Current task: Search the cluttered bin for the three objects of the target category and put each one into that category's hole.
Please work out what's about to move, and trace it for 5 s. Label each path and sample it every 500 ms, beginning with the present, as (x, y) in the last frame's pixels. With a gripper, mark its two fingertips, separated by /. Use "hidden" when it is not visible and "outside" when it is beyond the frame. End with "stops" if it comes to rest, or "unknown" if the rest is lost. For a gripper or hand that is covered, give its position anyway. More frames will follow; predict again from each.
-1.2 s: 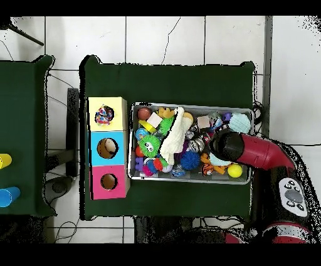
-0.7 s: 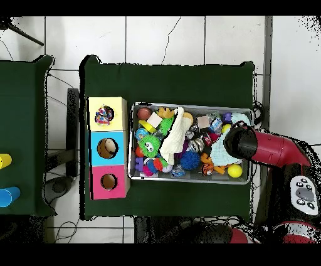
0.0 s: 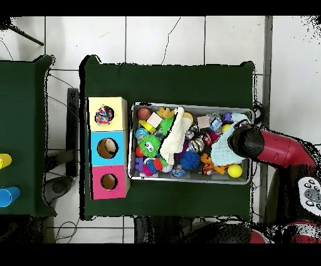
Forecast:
multicolored patterned fabric item: hidden hidden hidden hidden hidden (251, 133) (246, 128) (242, 124) (233, 122) (221, 116) (206, 105)
gripper: (247, 125)/(253, 132) (238, 132)/(245, 140) (232, 145)/(239, 153) (235, 151)/(242, 159) (246, 142)/(253, 150) (250, 132)/(257, 139) (254, 130)/(254, 130) (249, 125)/(249, 125) (240, 124)/(240, 124) (229, 118)/(229, 118) (217, 106)/(217, 106)

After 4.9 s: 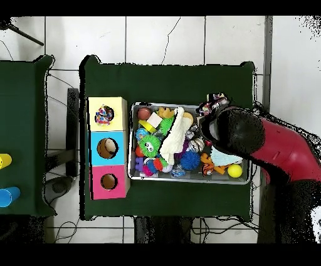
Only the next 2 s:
multicolored patterned fabric item: (214, 106) (175, 102) (141, 99) (123, 102) (111, 103)
gripper: (220, 107)/(220, 107) (185, 103)/(185, 103) (151, 103)/(151, 103) (130, 108)/(130, 108) (121, 108)/(121, 108)

